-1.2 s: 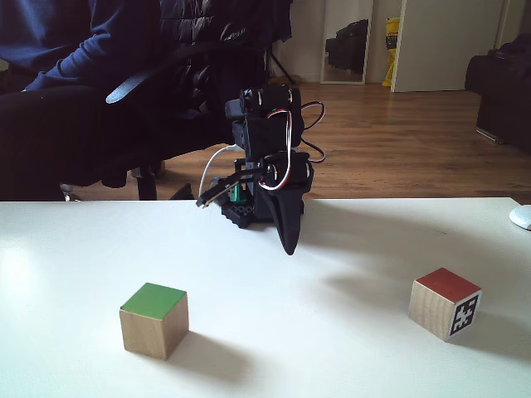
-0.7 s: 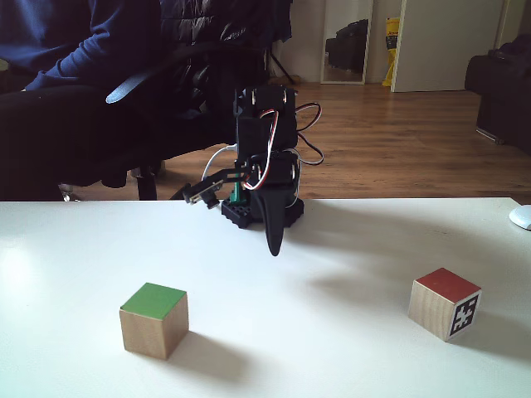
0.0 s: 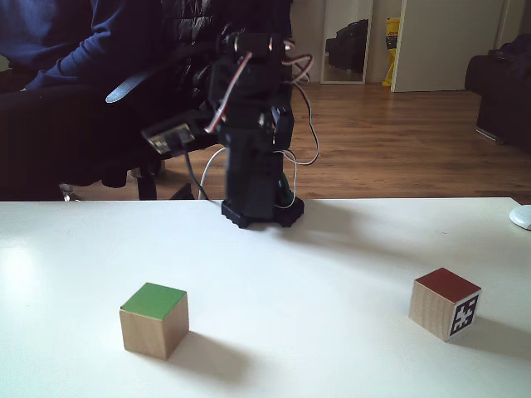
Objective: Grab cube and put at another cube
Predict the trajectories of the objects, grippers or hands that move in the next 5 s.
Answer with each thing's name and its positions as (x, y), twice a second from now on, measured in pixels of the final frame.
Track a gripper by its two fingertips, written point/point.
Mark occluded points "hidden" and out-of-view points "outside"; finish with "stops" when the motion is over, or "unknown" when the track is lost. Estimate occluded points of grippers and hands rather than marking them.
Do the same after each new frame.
green-topped wooden cube: (154, 320) (154, 320) (154, 320) (154, 320) (154, 320) (154, 320) (209, 292) (302, 245) (394, 198) (429, 228) (441, 245)
gripper: (235, 216)/(226, 208) (189, 213)/(154, 224) (175, 242)/(130, 276) (170, 275)/(120, 322) (177, 306)/(132, 362) (177, 320)/(152, 351) (192, 295)/(170, 318) (311, 219)/(320, 227) (389, 204)/(414, 213) (424, 230)/(453, 245) (431, 243)/(460, 261)

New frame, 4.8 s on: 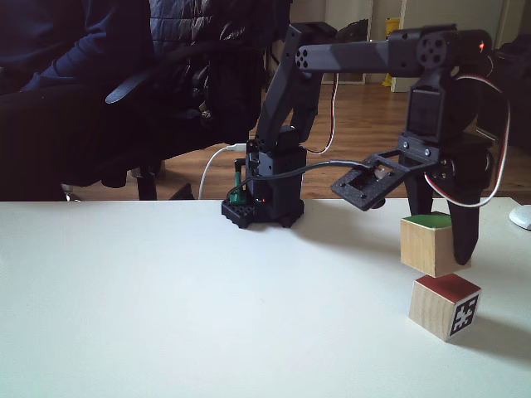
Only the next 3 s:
green-topped wooden cube: (437, 243) (446, 247) (450, 254) (450, 260) stops
gripper: (427, 241)/(456, 259) (435, 244)/(465, 263) (439, 250)/(469, 270) (438, 251)/(484, 288) (415, 141)/(471, 139) (277, 177)/(282, 158) (281, 245)/(281, 245)

